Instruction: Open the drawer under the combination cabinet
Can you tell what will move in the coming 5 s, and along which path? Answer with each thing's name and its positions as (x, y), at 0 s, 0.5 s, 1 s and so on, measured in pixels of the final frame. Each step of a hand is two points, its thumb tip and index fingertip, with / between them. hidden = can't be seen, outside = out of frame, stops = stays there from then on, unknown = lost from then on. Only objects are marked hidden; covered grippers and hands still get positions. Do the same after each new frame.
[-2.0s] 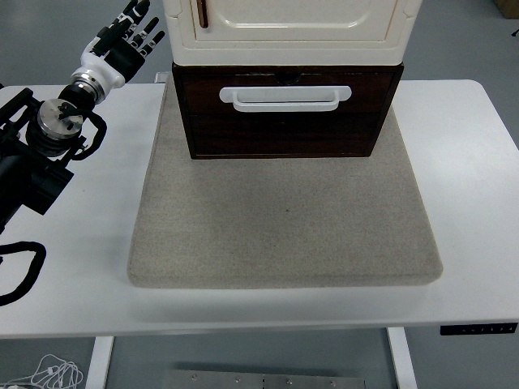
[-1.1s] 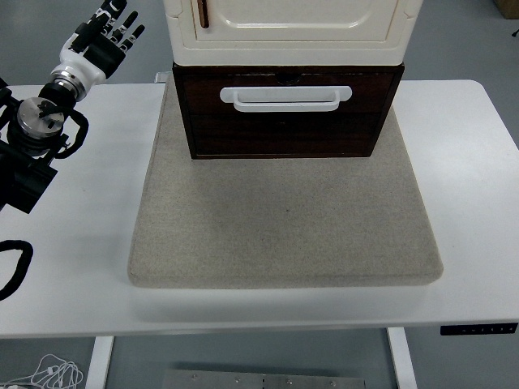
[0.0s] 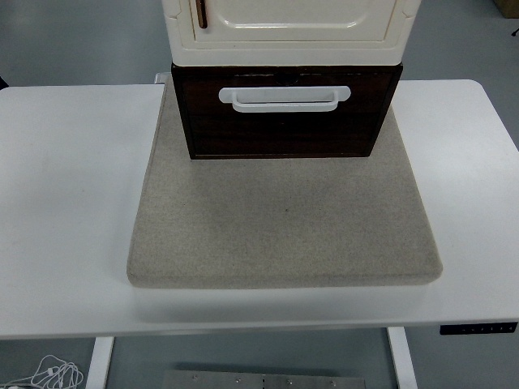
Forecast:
black and white robot hand: outside outside (378, 93)/(410, 8) (301, 134)/(366, 65) (274, 135)/(320, 72) (286, 149)/(318, 86) (297, 155)/(321, 91) (288, 150)/(310, 88) (285, 152)/(307, 92) (284, 156)/(306, 96) (283, 162)/(306, 102)

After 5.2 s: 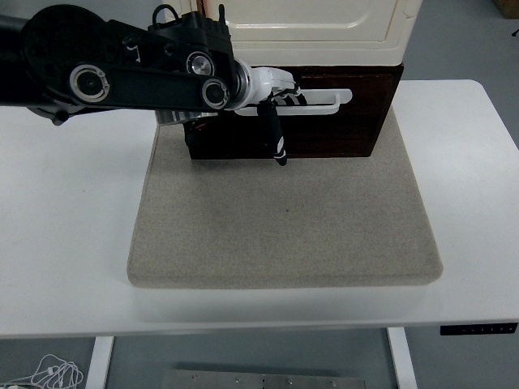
dark wooden drawer with white handle: (287, 97) (288, 99) (289, 101) (289, 103) (289, 105) (289, 107) (291, 109) (292, 112) (293, 115) stops
black and white robot hand: (282, 164)/(306, 105) (283, 166)/(307, 107) (285, 170)/(311, 111) (285, 173)/(312, 114) (285, 178)/(314, 119) (285, 181)/(315, 123) (285, 186)/(316, 127) (287, 190)/(320, 132) (288, 193)/(323, 136) (287, 196)/(325, 140) (292, 196)/(332, 139)

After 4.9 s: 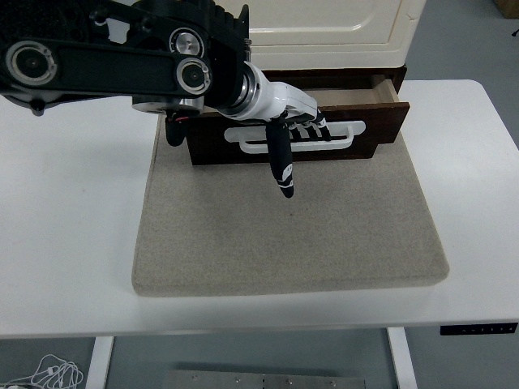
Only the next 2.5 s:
black and white robot hand: (289, 197)/(328, 140) (338, 181)/(389, 115) (401, 161)/(465, 83) outside outside outside

